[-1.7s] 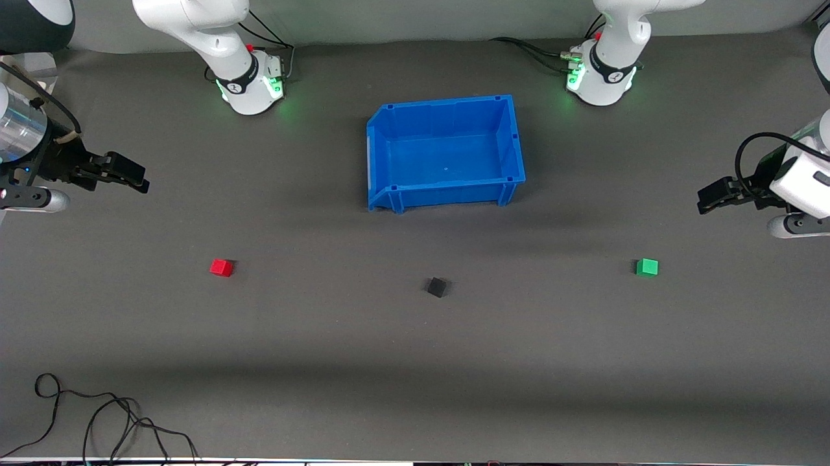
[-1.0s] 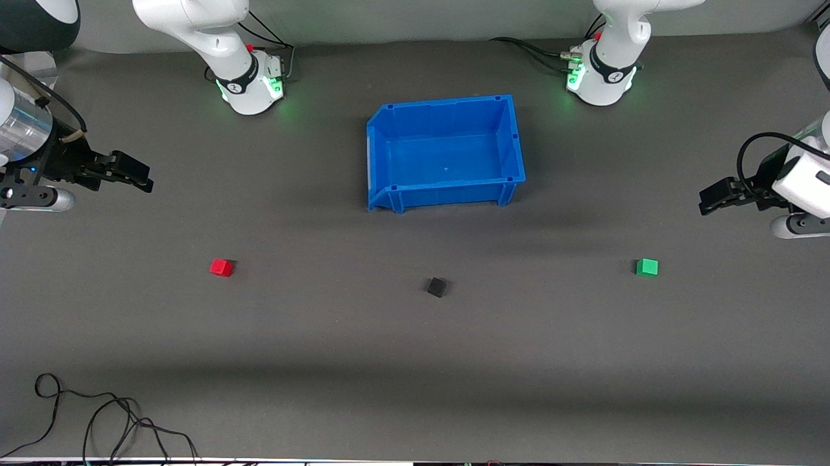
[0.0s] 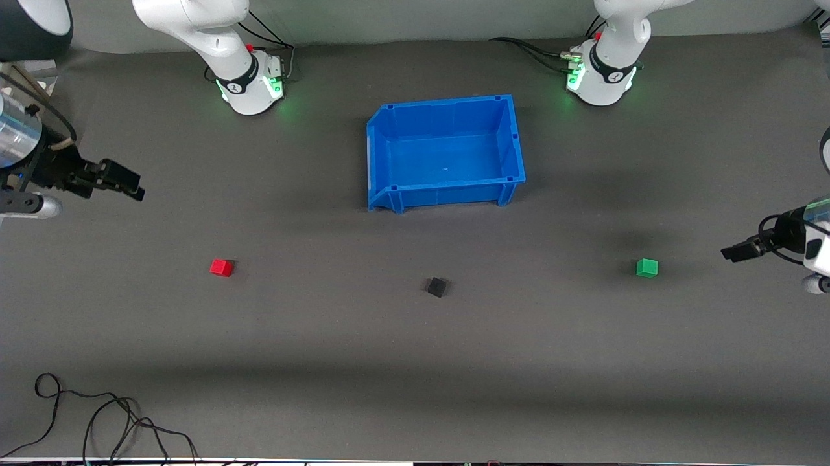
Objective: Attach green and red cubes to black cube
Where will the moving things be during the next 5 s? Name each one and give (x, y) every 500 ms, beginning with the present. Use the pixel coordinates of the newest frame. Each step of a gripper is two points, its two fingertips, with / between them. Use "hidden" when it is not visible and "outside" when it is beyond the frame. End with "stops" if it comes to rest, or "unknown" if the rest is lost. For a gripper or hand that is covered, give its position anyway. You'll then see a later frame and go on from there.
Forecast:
red cube: (222, 268) (222, 268) (223, 268) (223, 268) (223, 268) (223, 268) (223, 268) (224, 269) (244, 269) (295, 271) (351, 277)
green cube: (647, 268) (647, 268) (647, 268) (647, 268) (646, 272) (636, 290) (603, 303) (582, 310) (571, 309) (559, 308) (550, 309)
robot's left gripper: (725, 254)/(762, 236) (697, 284)/(713, 250) (665, 286)/(672, 254) (650, 284)/(655, 256) (648, 279)/(651, 265) (643, 302)/(644, 287) (594, 315)/(593, 299) (588, 320)/(586, 304) (576, 319)/(575, 303) (570, 320)/(569, 304) (571, 324)/(569, 307)
robot's right gripper: (93, 196)/(141, 198) (122, 228)/(160, 231) (161, 257)/(196, 261) (187, 266)/(218, 270) (197, 268)/(228, 272) (201, 268)/(231, 273) (209, 269)/(233, 273) (215, 271)/(228, 274) (229, 271)/(239, 277) (303, 266)/(308, 278) (356, 273)/(356, 288)

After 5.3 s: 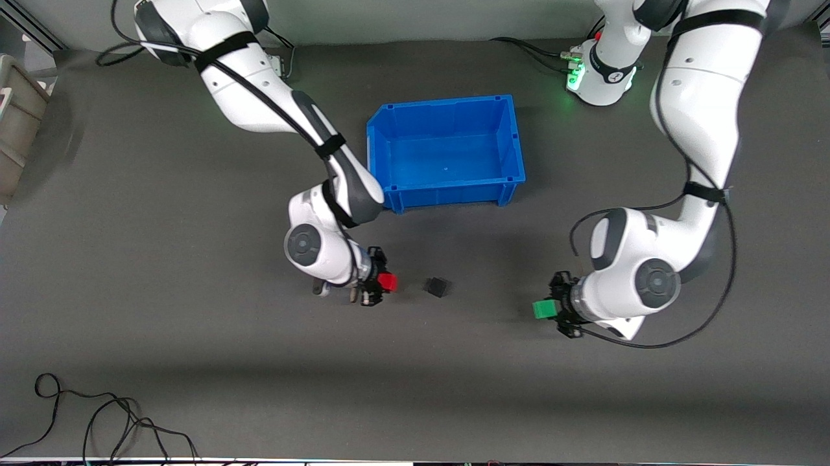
red cube: (386, 281) (410, 283) (414, 285) (418, 283) (421, 282) stops
green cube: (545, 309) (500, 301) (463, 295) (449, 291) (450, 290) (450, 288) (450, 287) hidden (454, 283) stops
robot's left gripper: (551, 317)/(548, 301) (504, 306)/(499, 292) (469, 301)/(464, 286) (457, 300)/(454, 286) (456, 299)/(456, 285) (455, 298)/(456, 284) (448, 299)/(451, 280) (469, 320)/(471, 285) (545, 331)/(550, 291) (625, 300)/(653, 266) (637, 293)/(668, 261)
robot's right gripper: (387, 276)/(385, 291) (411, 276)/(408, 290) (415, 279)/(412, 293) (421, 277)/(417, 291) (422, 276)/(418, 289) (422, 275)/(419, 289) (424, 274)/(420, 289) (429, 271)/(424, 303) (353, 225)/(361, 269) (221, 157)/(254, 193) (114, 166)/(164, 178)

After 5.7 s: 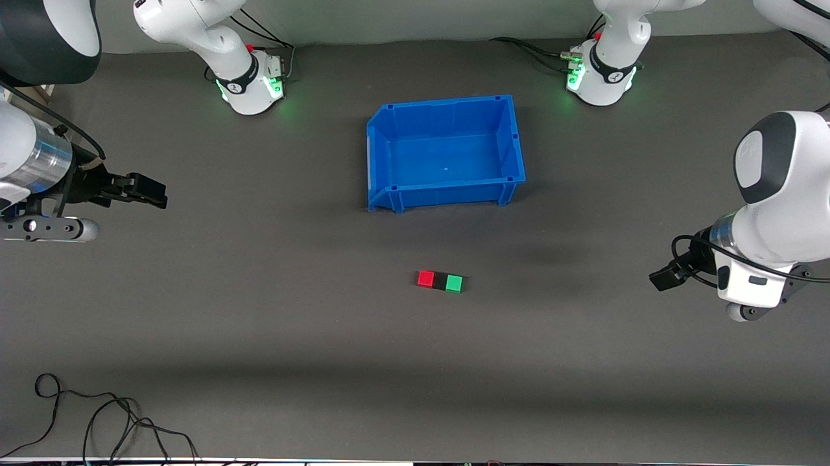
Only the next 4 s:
robot's left gripper: (655, 279)/(691, 252) (654, 279)/(691, 253) (655, 278)/(692, 254) (655, 278)/(692, 254) (627, 282)/(668, 264) (641, 258)/(689, 248) (705, 209)/(762, 210) (727, 187)/(787, 188) (734, 191)/(793, 190)
robot's right gripper: (112, 201)/(163, 203) (109, 200)/(160, 201) (92, 190)/(141, 191) (94, 186)/(143, 186) (92, 186)/(141, 187) (96, 185)/(144, 186) stops

